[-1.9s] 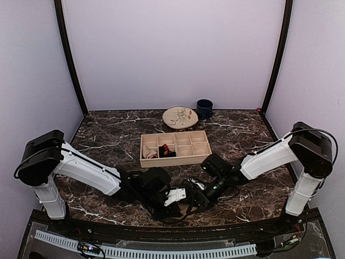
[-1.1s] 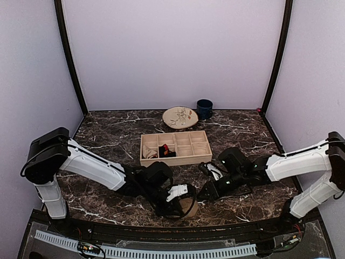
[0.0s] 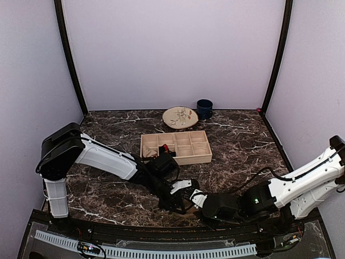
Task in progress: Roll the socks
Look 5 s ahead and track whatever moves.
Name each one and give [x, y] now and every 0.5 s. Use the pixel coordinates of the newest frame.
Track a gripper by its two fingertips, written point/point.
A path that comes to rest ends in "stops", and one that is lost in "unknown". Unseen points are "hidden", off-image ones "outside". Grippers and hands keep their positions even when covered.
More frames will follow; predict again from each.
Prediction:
robot's left gripper: [184, 212]/[184, 213] [184, 213]/[184, 215] [184, 214]/[184, 215] [183, 213]/[183, 215] [182, 204]/[183, 210] [182, 201]/[184, 207] [179, 198]/[182, 205] [171, 187]/[176, 193] [165, 190]/[170, 198] [175, 192]/[179, 205] [179, 200]/[180, 215]
robot's right gripper: [194, 214]/[199, 205] [192, 221]/[197, 210] [190, 223]/[195, 211] [189, 218]/[191, 213] [188, 217]/[190, 214] [191, 216]/[192, 214] [192, 216]/[194, 214] stops

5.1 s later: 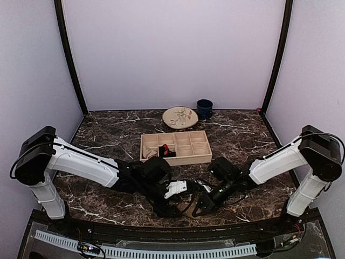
brown sock: [188, 210] [188, 210] [191, 212] [193, 213] [194, 214] [194, 214] [191, 212] [189, 209] [189, 208] [189, 208] [191, 198]
robot's left gripper: [180, 201]/[181, 216] [184, 206]/[184, 221] [187, 207]/[187, 221] [191, 211]/[191, 220] [192, 213]/[192, 218] [192, 214]/[192, 218] [186, 211]/[186, 214] [186, 208]/[186, 211] [186, 209]/[186, 212] [186, 209]/[186, 211] [187, 199]/[187, 202]
robot's right gripper: [194, 215]/[195, 215] [195, 217]/[196, 217] [195, 218]/[196, 218] [196, 219]/[197, 219] [196, 218]/[199, 218] [199, 210]/[204, 209] [206, 201]/[212, 198] [197, 204]/[204, 196] [196, 211]/[203, 201] [194, 211]/[201, 201] [203, 199]/[212, 191]

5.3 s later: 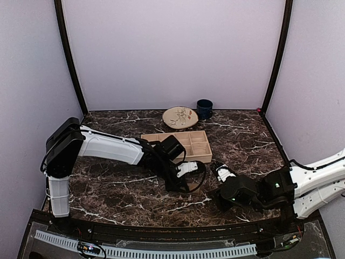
brown sock: [191, 188] [191, 142] [186, 147] [183, 151] [183, 152] [185, 153] stops
robot's left gripper: [187, 188]/[188, 191] [186, 143]/[188, 146] [180, 145]/[181, 148] [178, 145]/[179, 148] [179, 146]/[179, 149] [183, 150]/[183, 153] [185, 150]/[185, 153] [185, 148]/[186, 156] [183, 146]/[187, 158] [181, 146]/[186, 158] [180, 138]/[185, 150]
robot's right gripper: [208, 193]/[218, 187] [212, 181]/[222, 177] [201, 158]/[212, 155] [202, 142]/[213, 141] [203, 134]/[214, 134] [214, 127]/[224, 130] [216, 121]/[225, 124] [217, 121]/[226, 124] [217, 122]/[226, 125] [215, 124]/[224, 127] [214, 127]/[223, 129]

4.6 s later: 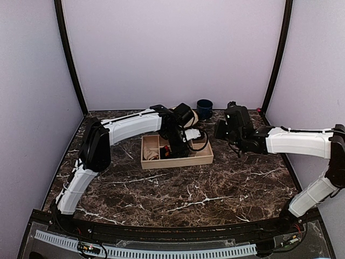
robot's left gripper: [181, 145]/[185, 157] [179, 137]/[184, 150] [154, 130]/[161, 137] [144, 141]/[150, 145] [142, 140]/[148, 143] [140, 142]/[147, 146] [139, 144]/[145, 148] [137, 145]/[144, 148] [136, 142]/[143, 146] [133, 148]/[140, 151] [130, 151]/[137, 154]
robot's right gripper: [215, 125]/[224, 127] [213, 127]/[222, 129] [198, 126]/[199, 126] [184, 140]/[184, 140] [182, 145]/[183, 145] [183, 136]/[184, 136] [183, 148]/[184, 148] [182, 154]/[182, 154] [185, 141]/[185, 141] [188, 144]/[188, 144] [189, 153]/[189, 153]

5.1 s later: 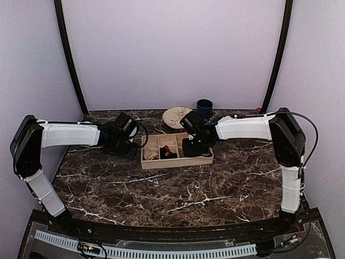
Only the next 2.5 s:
robot's left gripper: [128, 151]/[135, 154] [127, 150]/[134, 151] [135, 155]/[142, 155] [138, 150]/[145, 150] [131, 144]/[139, 144] [106, 110]/[124, 110]
robot's right gripper: [189, 153]/[189, 153] [193, 129]/[197, 129] [211, 135]/[216, 135] [209, 142]/[214, 143] [210, 132]/[217, 133] [232, 116]/[240, 118]

